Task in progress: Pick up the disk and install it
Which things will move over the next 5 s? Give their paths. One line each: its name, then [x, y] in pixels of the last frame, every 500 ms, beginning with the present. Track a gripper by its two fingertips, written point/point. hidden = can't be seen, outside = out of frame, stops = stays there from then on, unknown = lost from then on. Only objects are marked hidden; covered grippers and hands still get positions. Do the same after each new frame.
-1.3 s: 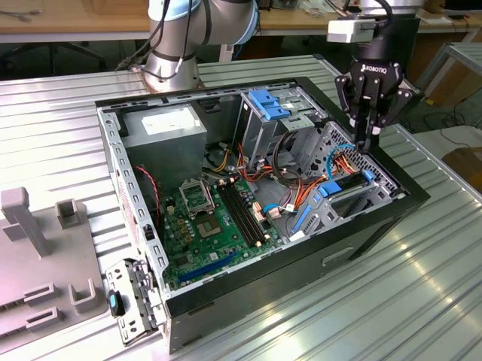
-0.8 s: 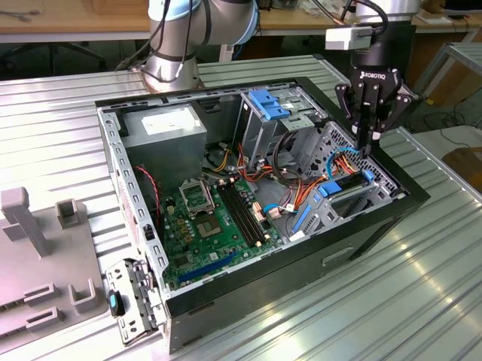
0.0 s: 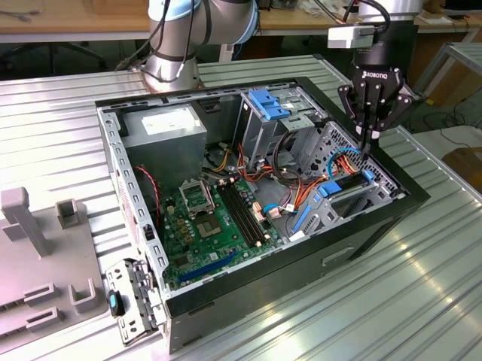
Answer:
blue SATA cable: [331, 159] [328, 158] [324, 157] [321, 156] [322, 157] [324, 158] stops
gripper: [369, 148]/[372, 150] [362, 146]/[365, 148] [350, 142]/[352, 144] [343, 143]/[346, 145] [351, 153]/[354, 155] [354, 156]/[357, 159] [356, 159]/[359, 161] [357, 161]/[360, 163] [357, 164]/[359, 166] [353, 164]/[356, 166] [351, 164]/[354, 166]

